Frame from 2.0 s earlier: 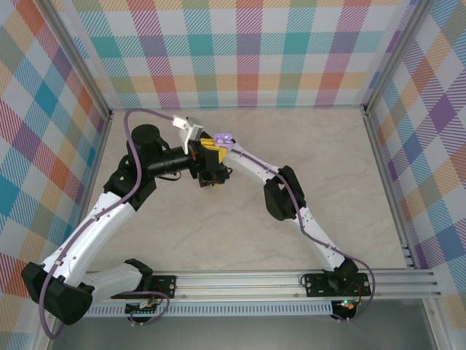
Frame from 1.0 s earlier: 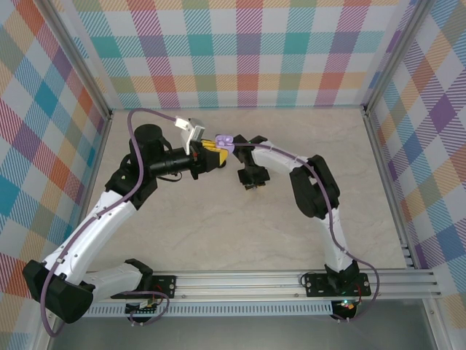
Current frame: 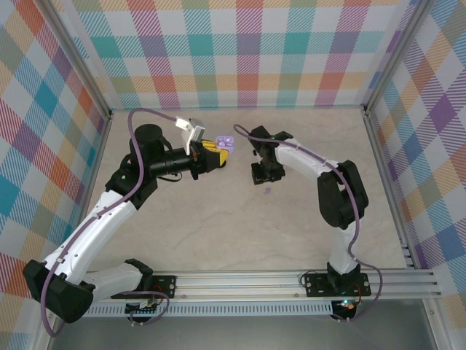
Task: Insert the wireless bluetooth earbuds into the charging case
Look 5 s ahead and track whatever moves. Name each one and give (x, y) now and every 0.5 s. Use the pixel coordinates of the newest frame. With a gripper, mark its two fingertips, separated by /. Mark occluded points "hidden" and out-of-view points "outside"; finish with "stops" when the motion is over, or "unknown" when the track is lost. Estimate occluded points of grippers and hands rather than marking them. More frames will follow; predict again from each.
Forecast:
purple charging case: (225, 145) (225, 145) (225, 145) (225, 145) (225, 145) (226, 146) (226, 146) (226, 146) (226, 146) (226, 150) (227, 154)
robot's right gripper: (260, 182)/(269, 180) (274, 188)/(277, 188) (272, 193)/(276, 193) (268, 188)/(273, 188) (263, 186)/(271, 185) (259, 188)/(268, 187) (260, 191)/(267, 190) (261, 190)/(267, 190) (268, 190)/(273, 189) (271, 181)/(276, 181) (270, 173)/(274, 173)

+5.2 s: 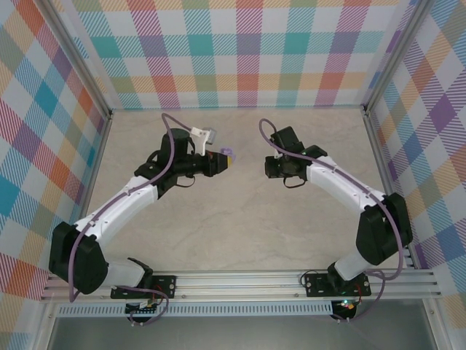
purple charging case: (227, 156) (234, 161) (243, 164) (249, 167) (251, 166) (252, 166) (253, 166) (253, 166) (253, 166) (252, 163) (251, 162)
robot's left gripper: (226, 159)/(229, 160) (233, 164)/(236, 164) (243, 168)/(245, 169) (249, 171)/(251, 173) (251, 169)/(252, 171) (252, 170)/(254, 172) (252, 171)/(254, 172) (252, 170)/(254, 172) (252, 170)/(254, 171) (251, 167)/(253, 169) (251, 165)/(253, 167)
robot's right gripper: (269, 169)/(273, 169) (265, 160)/(270, 160) (258, 155)/(263, 154) (257, 153)/(261, 152) (255, 155)/(259, 153) (253, 155)/(258, 154) (252, 156)/(257, 155) stops

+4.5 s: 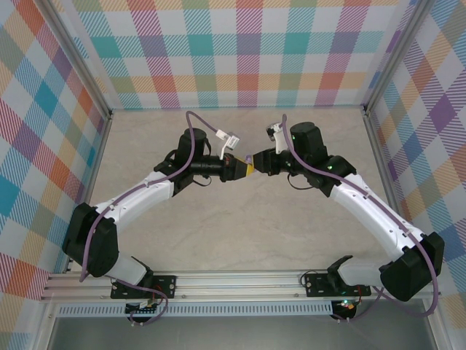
robot's right gripper: (251, 159)/(256, 157) (250, 158)/(256, 156) (250, 158)/(259, 155) (252, 158)/(261, 155) (254, 158)/(264, 155) (256, 156)/(267, 153) (270, 150)/(279, 150) (260, 155)/(264, 155) (253, 155)/(256, 155) stops

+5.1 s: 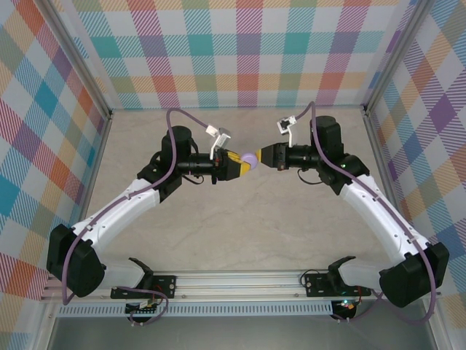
purple charging case: (249, 161) (249, 158) (246, 165) (244, 177) (246, 184) stops
robot's left gripper: (248, 164)/(249, 167) (248, 162)/(250, 164) (245, 170)/(247, 170) (243, 182)/(247, 182) (244, 187)/(248, 187) (239, 189)/(249, 188) (227, 184)/(239, 183) (183, 172)/(199, 171) (150, 171)/(172, 169) (139, 174)/(166, 173) (148, 172)/(172, 171)
robot's right gripper: (255, 155)/(257, 154) (262, 154)/(267, 153) (270, 157)/(276, 157) (269, 159)/(276, 159) (269, 159)/(276, 159) (269, 160)/(276, 160) (281, 163)/(293, 163) (303, 177)/(324, 179) (315, 180)/(338, 185) (311, 179)/(335, 182) (310, 169)/(334, 170)

